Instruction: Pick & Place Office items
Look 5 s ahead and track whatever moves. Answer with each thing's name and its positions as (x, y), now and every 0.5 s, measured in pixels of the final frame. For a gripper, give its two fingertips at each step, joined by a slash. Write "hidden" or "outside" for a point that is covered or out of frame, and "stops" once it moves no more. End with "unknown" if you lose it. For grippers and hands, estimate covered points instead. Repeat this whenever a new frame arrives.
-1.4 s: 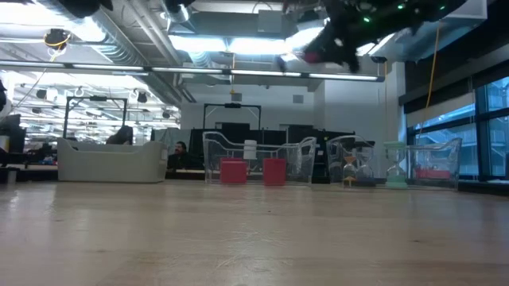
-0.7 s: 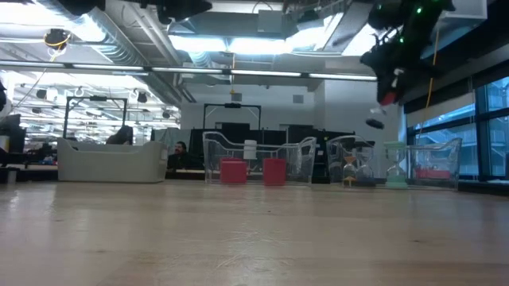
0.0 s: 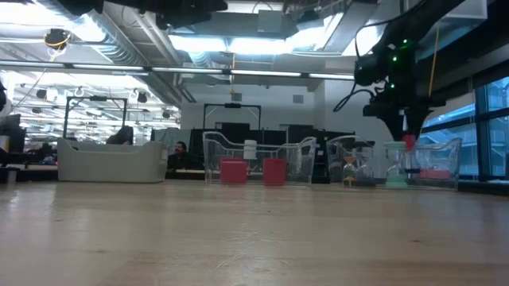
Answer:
hourglass with red sand: (410, 152) (406, 157) (401, 162) stops
robot's left gripper: (212, 17)/(227, 7) (210, 25)/(226, 18) (207, 29)/(222, 23) (175, 80)/(171, 49) (59, 84)/(33, 26) outside outside outside outside (179, 2)/outside outside
robot's right gripper: (398, 143)/(414, 140) (384, 146)/(401, 143) (375, 140)/(392, 138) (341, 104)/(358, 106) (317, 88)/(332, 94) (312, 80)/(328, 85) (312, 79)/(328, 84) (312, 79)/(328, 84) (312, 79)/(327, 81) (282, 36)/(290, 42) outside/(272, 4)

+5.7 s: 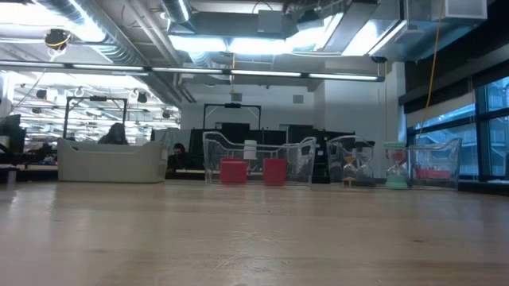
hourglass with blue sand: hidden hidden hidden hidden hidden hidden (337, 79) (402, 107) (425, 135) (426, 151) (422, 164)
robot's right gripper: outside outside outside outside outside outside (337, 69)/(345, 72) (399, 101)/(409, 98) (420, 129)/(430, 125) (421, 145)/(433, 142) (415, 160)/(428, 158)

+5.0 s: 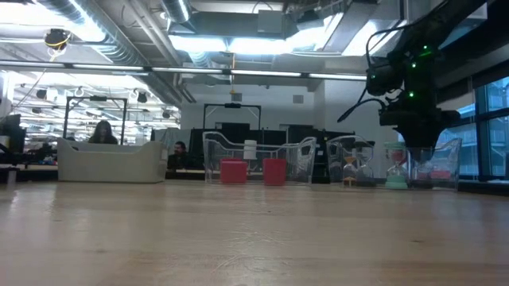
robot's right gripper: (415, 160)/(428, 158) (412, 156)/(429, 152) (382, 96)/(400, 99) (372, 69)/(388, 78) (363, 82)/(380, 90) (362, 96)/(379, 101) (361, 96)/(379, 100) (360, 95)/(379, 100) (344, 86)/(362, 95) outside/(290, 10) outside

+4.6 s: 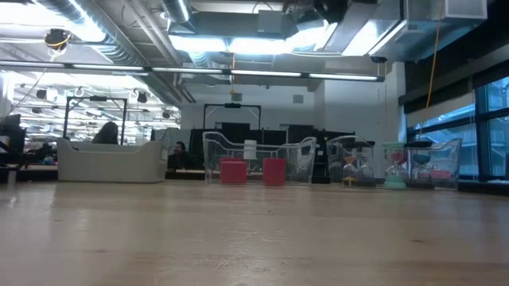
hourglass with white sand: hidden hidden hidden hidden hidden hidden (294, 30) (351, 91) (375, 130) (377, 149) (378, 155)
robot's right gripper: outside outside outside outside outside outside (302, 15)/(309, 32) (366, 89)/(381, 90) (368, 125)/(383, 122) (368, 140)/(382, 136) (370, 145)/(384, 140)

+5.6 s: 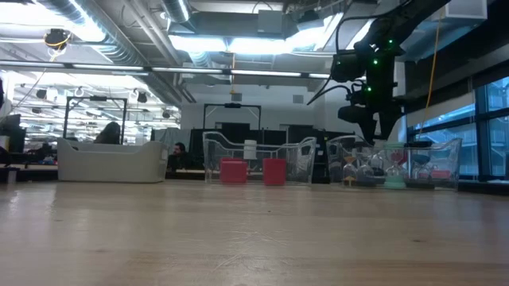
robot's left gripper: outside outside outside outside outside outside outside outside (151, 4)/outside (129, 21)/(140, 19) (115, 37)/(124, 36)
robot's right gripper: (369, 144)/(384, 140) (366, 144)/(381, 140) (365, 143)/(380, 139) (367, 146)/(382, 142) (366, 148)/(381, 144) (363, 149)/(382, 143) (353, 108)/(370, 106) (362, 66)/(378, 70) (367, 73)/(377, 84) (364, 94)/(369, 107) (365, 109)/(369, 122)

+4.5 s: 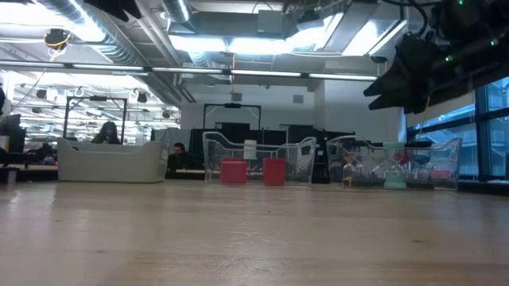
hourglass with dark sand: (360, 164) (360, 164) (360, 164) (360, 164) (360, 164) (358, 164) (350, 164) stops
robot's left gripper: (129, 21)/(140, 19) (115, 37)/(124, 36) (117, 88)/(122, 84) (153, 68)/(152, 61) (151, 80)/(150, 74) (149, 93)/(149, 88) (149, 93)/(149, 88) (149, 93)/(149, 88) (147, 80)/(146, 74) (139, 52)/(138, 43) (139, 55)/(138, 46)
robot's right gripper: (364, 94)/(369, 107) (365, 109)/(369, 122) (367, 117)/(372, 129) (368, 121)/(374, 133) (368, 122)/(375, 133) (370, 127)/(384, 141) (367, 118)/(376, 137) (361, 93)/(365, 114) (361, 92)/(365, 113) (373, 57)/(372, 82) (396, 21)/(389, 50)

